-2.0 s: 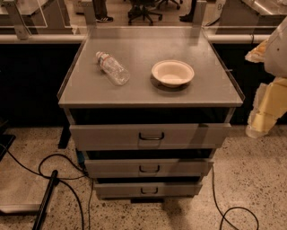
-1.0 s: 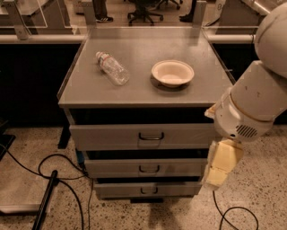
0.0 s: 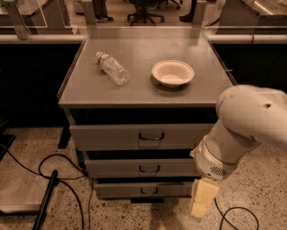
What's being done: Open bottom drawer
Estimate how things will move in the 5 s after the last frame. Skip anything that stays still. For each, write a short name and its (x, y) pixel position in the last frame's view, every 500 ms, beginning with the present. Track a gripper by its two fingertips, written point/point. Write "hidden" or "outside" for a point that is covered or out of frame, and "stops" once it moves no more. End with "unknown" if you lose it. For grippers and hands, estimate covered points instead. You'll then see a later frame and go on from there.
robot gripper with yellow fingers: (191, 154)/(195, 218) (186, 165)/(187, 224) (184, 171)/(183, 226) (183, 174)/(181, 223) (182, 177)/(179, 221) (182, 178)/(180, 220) (182, 178)/(181, 219) (179, 184)/(176, 225) (178, 188)/(175, 226) (177, 186)/(173, 223) (176, 183)/(170, 220)

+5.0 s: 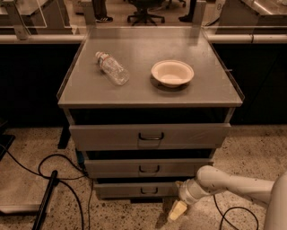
gray drawer with black handle: (148, 190) (148, 190) (148, 190) (148, 190) (148, 190) (148, 190) (148, 190) (148, 190) (148, 192) (148, 195) (148, 199)
robot gripper with yellow fingers: (176, 183)/(170, 220) (175, 182)/(168, 217) (175, 182)/(168, 217) (177, 183)/(168, 217) (178, 183)/(168, 216) (178, 181)/(168, 214) (176, 180)/(167, 211) (174, 181)/(164, 212) (172, 184)/(164, 216) (171, 189)/(165, 222) (171, 195)/(166, 227)

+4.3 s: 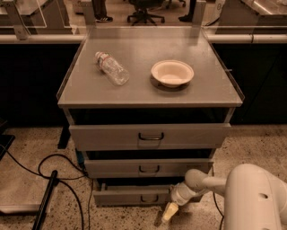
gray drawer with black handle: (148, 194) (148, 197) (148, 201) (148, 201) (148, 201) (148, 202) (148, 206) (148, 209) stops
robot gripper with yellow fingers: (171, 187)/(164, 220) (171, 193)/(165, 225) (170, 199)/(167, 228) (171, 199)/(168, 228) (171, 199)/(169, 228) (173, 202)/(171, 228) (180, 209)/(179, 228) (185, 217)/(186, 228) stops

